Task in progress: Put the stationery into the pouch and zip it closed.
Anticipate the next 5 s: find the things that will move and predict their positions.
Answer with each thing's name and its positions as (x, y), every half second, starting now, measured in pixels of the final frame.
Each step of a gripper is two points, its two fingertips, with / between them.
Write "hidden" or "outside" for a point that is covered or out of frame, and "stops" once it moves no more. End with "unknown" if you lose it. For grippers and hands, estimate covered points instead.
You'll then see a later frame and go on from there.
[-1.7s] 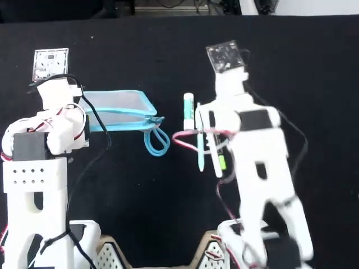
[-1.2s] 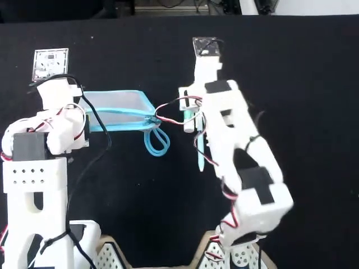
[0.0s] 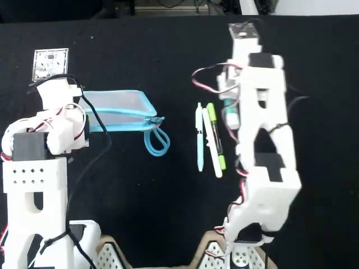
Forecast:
green and white glue stick: (230, 108) (236, 124) (242, 140) (248, 157) (222, 140) (197, 123) (152, 123) (126, 123) (122, 120) (119, 112) (122, 106)
right gripper: (224, 106)/(236, 104) (229, 122)/(240, 118) (234, 137)/(245, 132) (239, 152)/(250, 146) (213, 137)/(227, 128) (186, 122)/(204, 110) (141, 123)/(158, 110) (116, 126)/(132, 113) (113, 124)/(128, 110) (112, 115)/(125, 104) (136, 110)/(160, 92)

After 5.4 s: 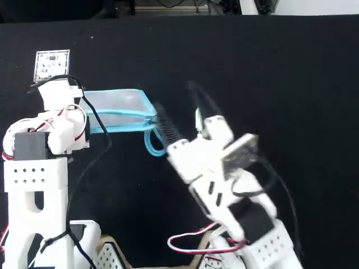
green and black highlighter: hidden hidden (217, 136) (223, 138) (229, 140) (236, 142) (245, 142) (251, 146) (240, 149) (205, 136) (173, 123)
right gripper: (155, 105)/(189, 83) (179, 108)/(207, 96) (202, 112)/(225, 109) (210, 116)/(229, 113) (218, 120)/(232, 117) (227, 124)/(236, 122) (231, 126)/(239, 121) (234, 130)/(243, 124) (220, 132)/(229, 126) (184, 120)/(197, 112) (158, 109)/(171, 100)

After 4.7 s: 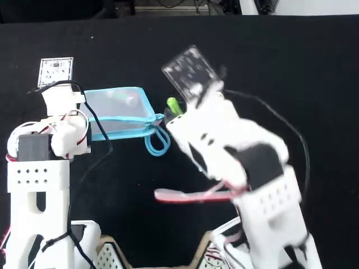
green and black highlighter: (188, 127) (162, 120) (134, 113) (121, 112) (120, 117) (116, 111) (114, 108) stops
white pen: hidden (213, 146) (213, 146) (213, 146) (213, 146) (213, 146) (213, 146) (213, 146) (213, 146) (213, 146) (222, 143)
right gripper: (167, 112)/(182, 103) (152, 107)/(164, 97) (125, 104)/(136, 94) (114, 110)/(123, 101) (116, 121)/(124, 112) (119, 138)/(137, 119) (156, 128)/(186, 111) (209, 108)/(242, 103) (207, 113)/(230, 110) (205, 118)/(218, 116) (210, 122)/(218, 119)

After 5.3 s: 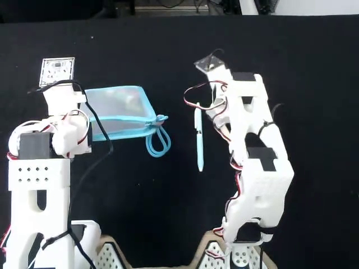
white pen: (231, 141) (230, 137) (229, 132) (182, 130) (147, 121) (131, 116) (122, 113) (114, 107) (111, 105) stops
right gripper: (217, 123)/(224, 118) (217, 119)/(225, 114) (217, 115)/(225, 110) (173, 110)/(183, 102) (141, 106)/(152, 97) (127, 107)/(137, 98) (122, 119)/(131, 106) (119, 134)/(128, 116) (161, 110)/(175, 98) (188, 105)/(206, 99) (193, 110)/(206, 106)

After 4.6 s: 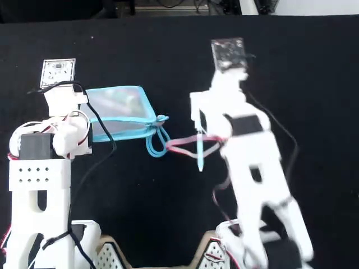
light blue pen: (200, 137) (200, 137) (206, 142) (207, 143) (191, 124) (149, 129) (117, 126) (118, 125) (113, 113) (111, 110) (108, 111)
left gripper: (80, 119)/(84, 119) (80, 119)/(84, 119) (80, 119)/(84, 119) (80, 119)/(84, 119) (80, 119)/(84, 119) (80, 119)/(84, 119) (80, 119)/(84, 119) (80, 119)/(84, 119) (80, 119)/(84, 119) (78, 119)/(81, 119) (72, 119)/(76, 119)
right gripper: (194, 104)/(212, 99) (193, 111)/(205, 108) (195, 119)/(203, 116) (193, 120)/(201, 115) (176, 111)/(187, 103) (141, 129)/(153, 119) (109, 128)/(117, 118) (116, 130)/(124, 120) (115, 144)/(126, 125) (145, 144)/(157, 127) (150, 143)/(163, 122)

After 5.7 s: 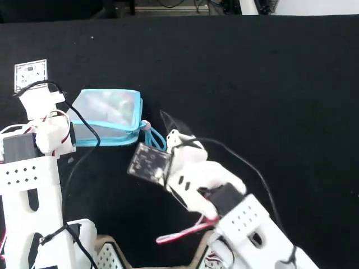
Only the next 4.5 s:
right gripper: (144, 141)/(161, 111) (141, 133)/(161, 103) (136, 131)/(155, 101) (134, 131)/(146, 111) (138, 130)/(144, 123) (138, 132)/(143, 126) (136, 136)/(141, 129) (133, 140)/(139, 134) (131, 144)/(136, 138) (130, 147)/(135, 141)

